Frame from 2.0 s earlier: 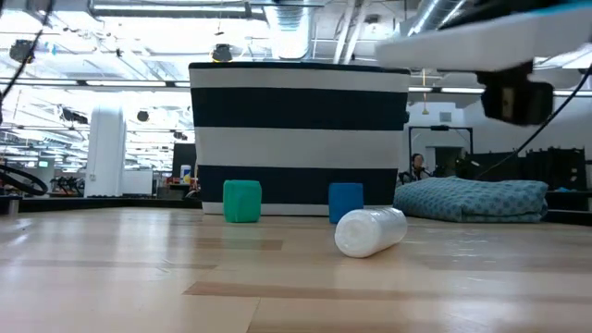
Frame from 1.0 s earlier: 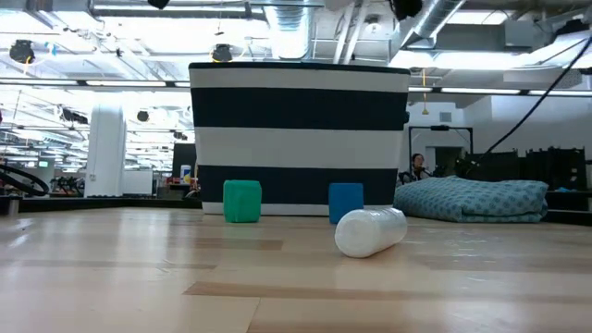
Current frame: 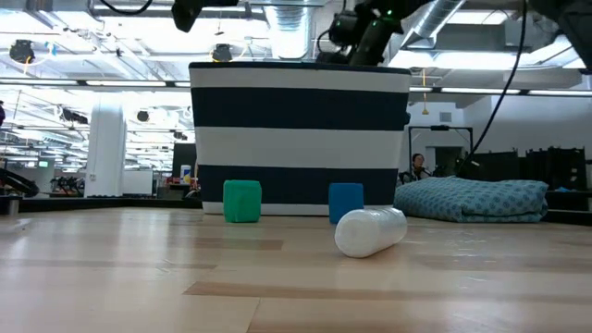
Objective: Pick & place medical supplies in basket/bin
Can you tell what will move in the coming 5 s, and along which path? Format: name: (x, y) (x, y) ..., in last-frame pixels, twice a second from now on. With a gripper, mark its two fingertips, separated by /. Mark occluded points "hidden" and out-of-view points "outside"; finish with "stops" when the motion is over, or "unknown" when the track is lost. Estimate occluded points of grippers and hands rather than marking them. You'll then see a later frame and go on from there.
robot's left gripper: (239, 0)/(239, 0) outside outside (236, 4)/(236, 4) outside outside outside outside outside outside outside
robot's right gripper: (334, 113)/(343, 118) (331, 137)/(341, 141) (328, 140)/(342, 143) (320, 122)/(338, 128) (311, 44)/(326, 55) (326, 4)/(334, 20) outside (365, 21)/(338, 41) (344, 46)/(310, 69) (397, 130)/(342, 139) (395, 227)/(345, 216)

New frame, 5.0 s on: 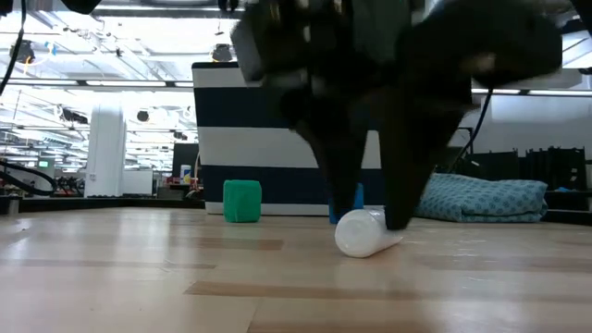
white gauze roll: (371, 232) (378, 221) (390, 142) (337, 18) hidden hidden hidden hidden hidden hidden hidden
robot's left gripper: outside outside outside outside outside (179, 1)/(179, 1) (182, 18)/(182, 18) (182, 19)/(182, 19) (182, 12)/(182, 12) (182, 7)/(182, 7) (191, 19)/(191, 19)
robot's right gripper: (395, 227)/(345, 216) (398, 246)/(374, 240) (420, 167)/(411, 170) outside outside (243, 74)/(246, 77) (239, 85)/(246, 90) (242, 85)/(258, 96) (308, 14)/(319, 23) (368, 32)/(375, 41) (370, 71)/(379, 90)

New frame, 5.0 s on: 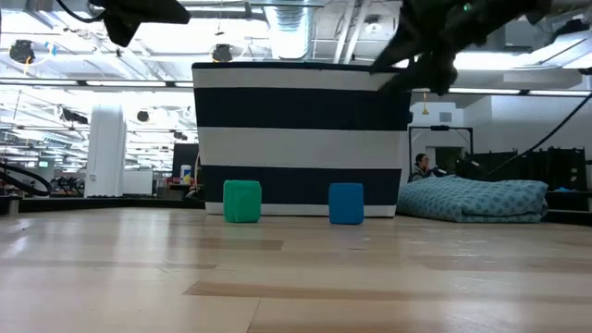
blue bandage roll: (346, 203) (346, 203) (346, 203) (346, 203) (346, 203) (346, 203) (346, 203) (342, 199) (312, 147) (286, 63) (312, 21)
robot's right gripper: (370, 71)/(379, 90) (358, 132)/(370, 143) (357, 137)/(373, 149) (361, 174)/(382, 179) (360, 215)/(383, 211) (345, 210)/(372, 209) (330, 201)/(358, 206) (336, 202)/(352, 205) (304, 161)/(313, 166) (271, 25)/(278, 33) (300, 15)/(306, 20)

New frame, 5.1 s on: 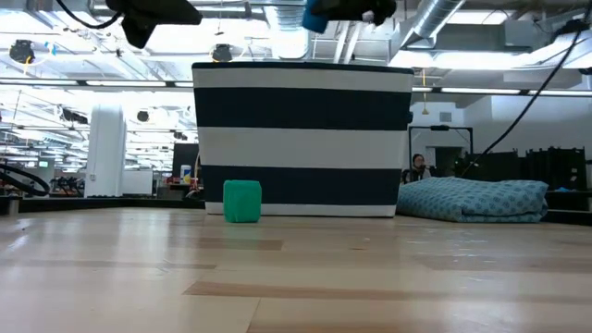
robot's left gripper: (203, 19)/(203, 19) (226, 12)/(226, 12) (231, 13)/(231, 13) (234, 17)/(234, 17) (241, 24)/(241, 24) (239, 7)/(239, 7) (185, 6)/outside (198, 53)/(195, 35) (196, 96)/(196, 80) (199, 103)/(198, 97) (192, 131)/(195, 123)
robot's right gripper: (312, 11)/(318, 16) (331, 65)/(336, 67) (327, 124)/(331, 125) (322, 123)/(330, 124) (320, 97)/(327, 98) (329, 2)/(335, 15) outside outside outside outside outside

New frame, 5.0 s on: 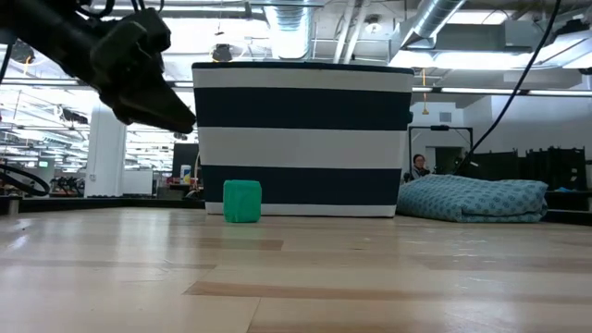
green bandage roll: (242, 201) (242, 201) (242, 201) (242, 201) (245, 201) (249, 201) (250, 201) (259, 190) (266, 125) (267, 44) (265, 5)
robot's left gripper: (192, 131)/(195, 123) (213, 171)/(213, 169) (201, 219)/(209, 225) (216, 217)/(226, 221) (228, 213)/(237, 216) (242, 205)/(249, 206) (247, 202)/(254, 202) (256, 195)/(260, 192) (276, 144)/(276, 135) (266, 46)/(265, 30) outside

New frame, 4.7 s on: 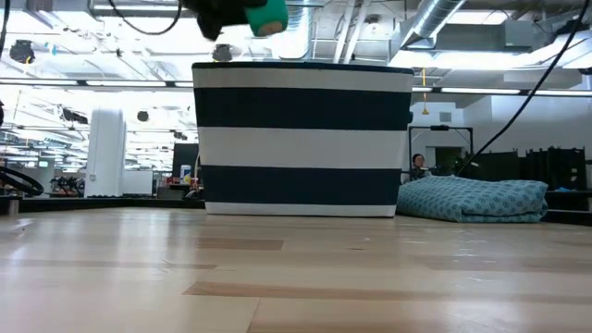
green bandage roll: (265, 11) (265, 1) (273, 60) hidden hidden hidden hidden hidden hidden hidden hidden
robot's left gripper: (267, 21)/(266, 6) (265, 2)/outside (269, 66)/(274, 59) (259, 99)/(267, 96) (265, 97)/(271, 89) (280, 77)/(277, 55) (266, 5)/outside outside (167, 36)/(156, 0) (149, 67)/(131, 32) (153, 83)/(132, 45)
robot's right gripper: outside outside (339, 10)/(346, 23) (347, 29)/(352, 40) (354, 38)/(355, 51) (350, 39)/(346, 55) (359, 8)/(353, 28) outside outside outside/(445, 19) (492, 25)/(468, 56)

